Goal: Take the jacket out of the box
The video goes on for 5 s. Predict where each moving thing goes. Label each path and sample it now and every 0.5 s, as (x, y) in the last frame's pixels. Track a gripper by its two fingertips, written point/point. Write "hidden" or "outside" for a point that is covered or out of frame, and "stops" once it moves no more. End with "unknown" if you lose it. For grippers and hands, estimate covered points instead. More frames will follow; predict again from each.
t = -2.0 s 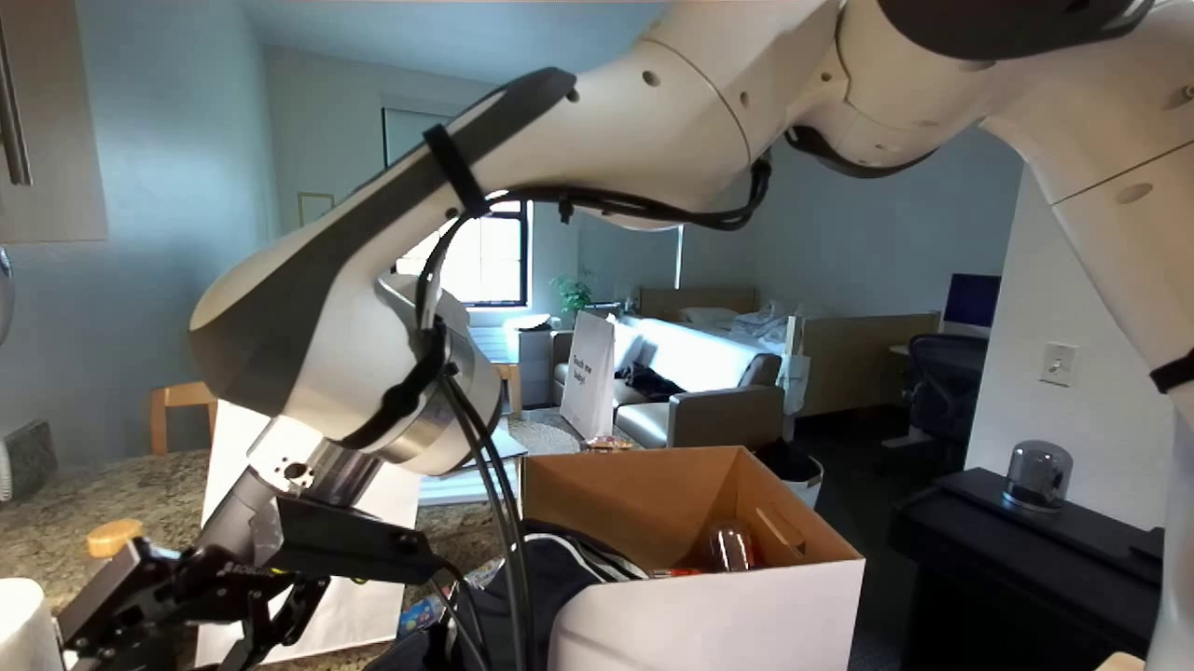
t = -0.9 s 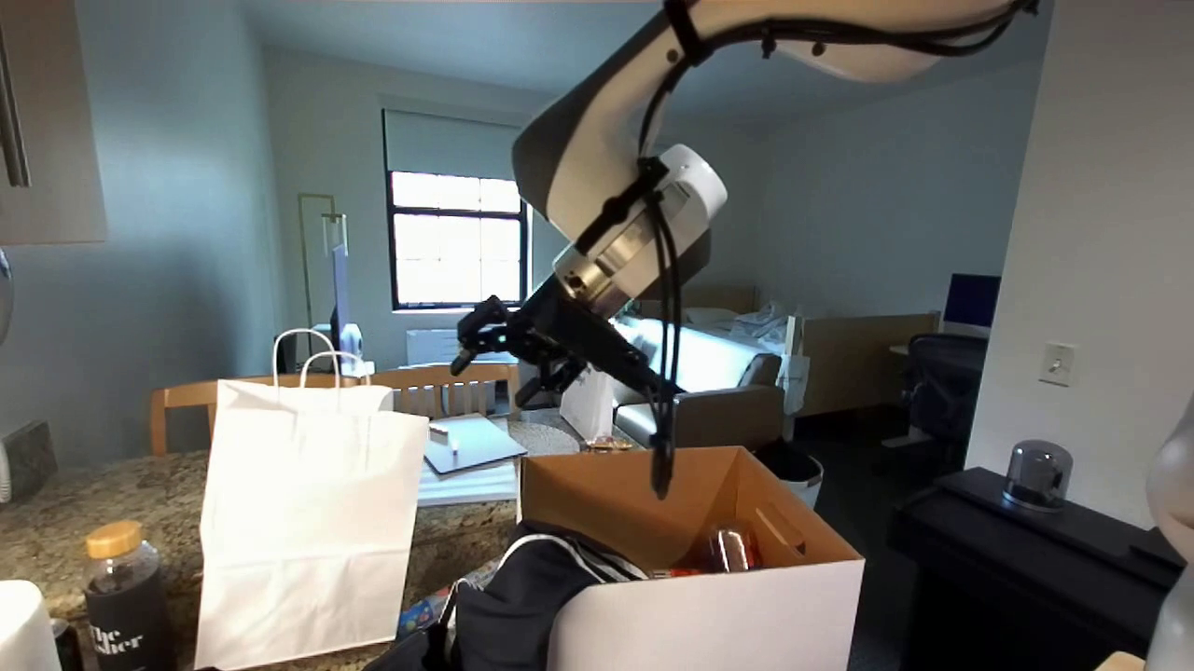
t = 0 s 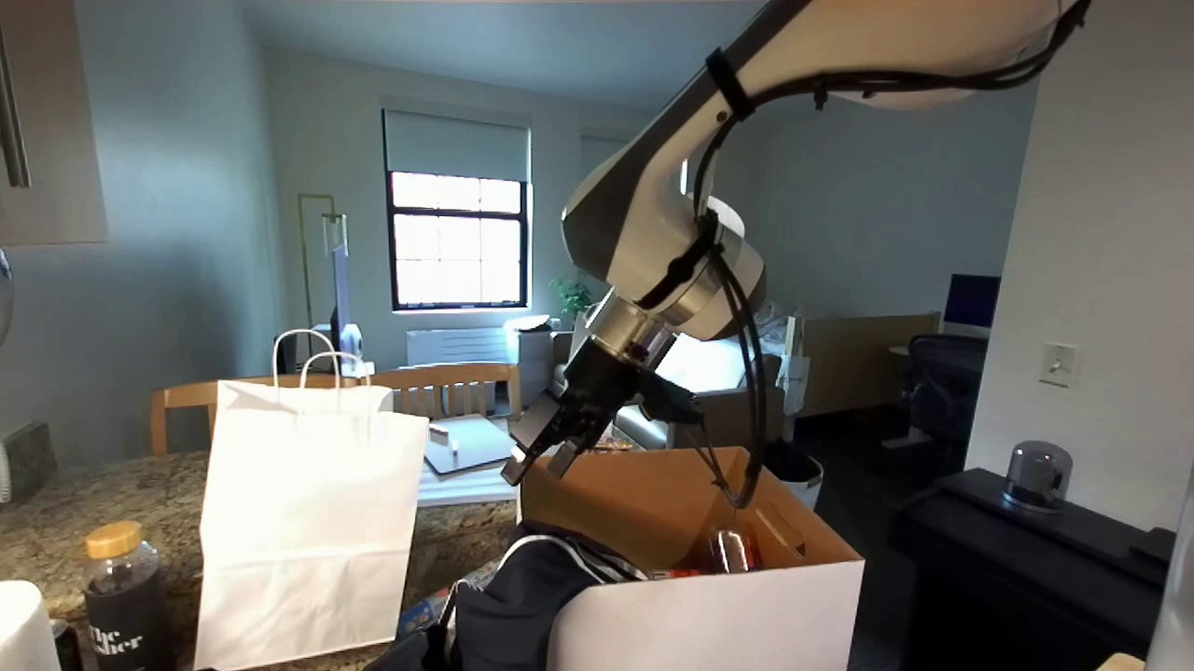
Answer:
gripper: (551, 475)/(509, 480) (567, 495)/(533, 524) (578, 537)/(543, 569) (553, 555)/(526, 578) (541, 566)/(532, 571) (556, 526)/(551, 525) (520, 444)/(515, 441) (601, 474)/(578, 463) (607, 506)/(574, 502) (602, 537)/(564, 534) (574, 564)/(534, 563)

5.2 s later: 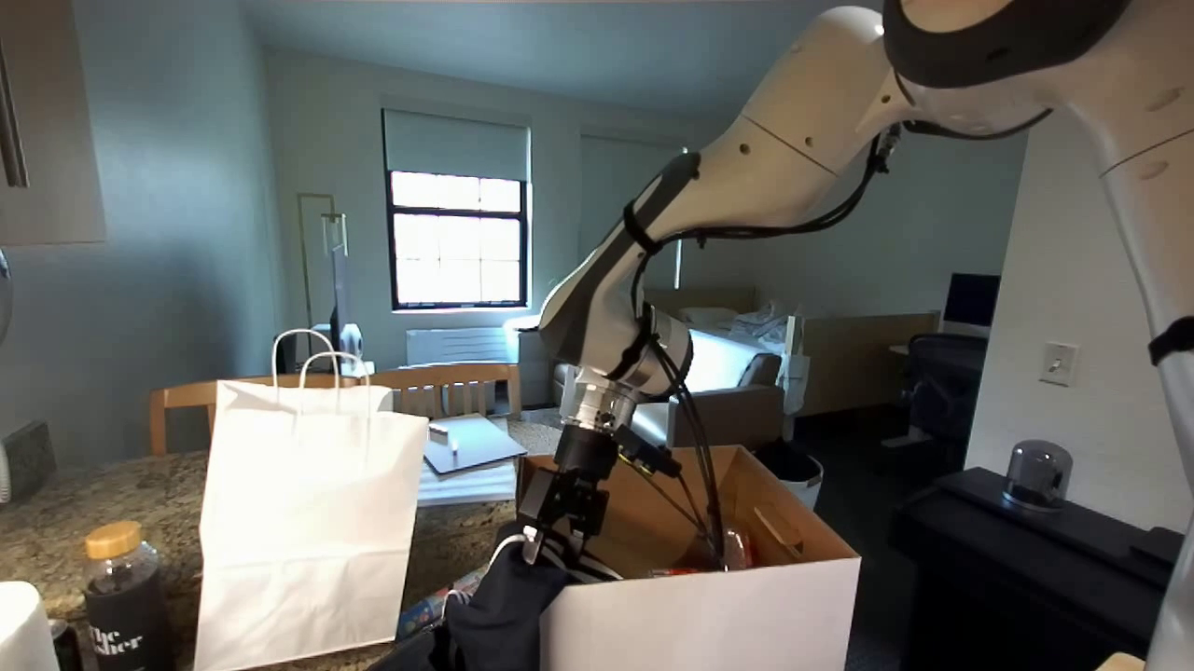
dark jacket with white stripes: (500, 608) (498, 608) (493, 605) (476, 596) (384, 598) (278, 628) (229, 664) (226, 663) (272, 665) (312, 668) (334, 668)
gripper: (568, 569)/(529, 566) (549, 574)/(528, 566) (514, 536)/(511, 533) (472, 510)/(469, 503) (311, 535)/(308, 527) (108, 633)/(102, 624) outside (70, 661)/(14, 631) outside outside outside

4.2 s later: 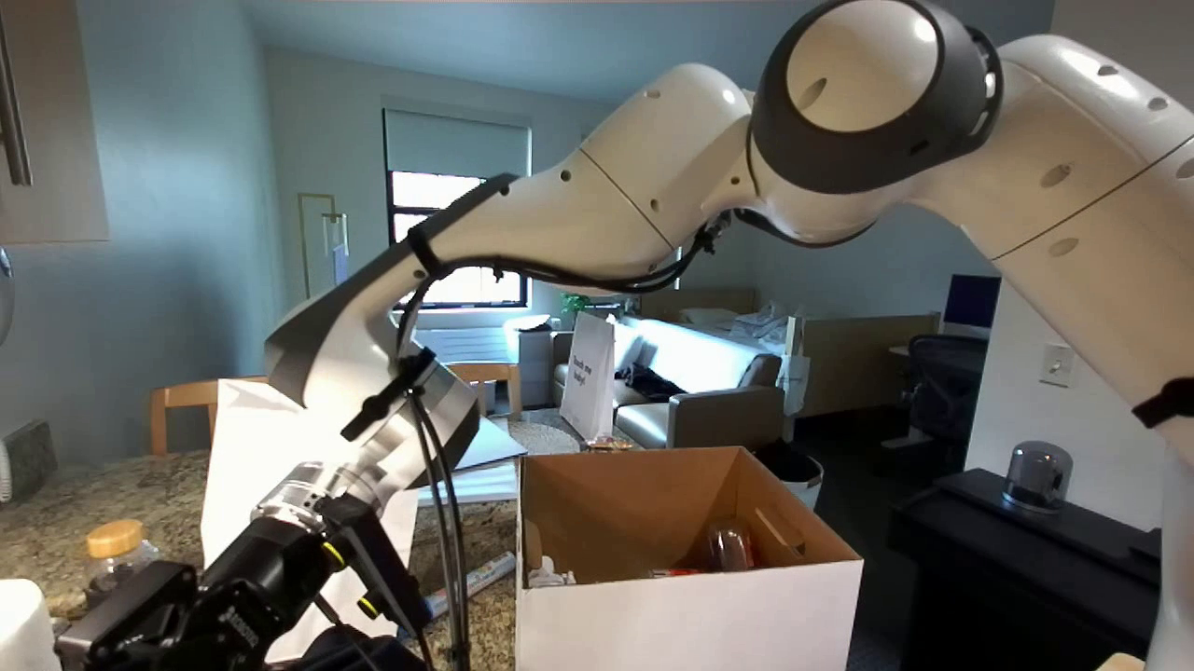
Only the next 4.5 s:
dark jacket with white stripes: (298, 667) (321, 668) (343, 669) (364, 669) stops
gripper: outside outside outside outside outside outside (373, 457)/(290, 455) (570, 375)/(520, 379) (739, 373)/(696, 391) (770, 385)/(725, 406)

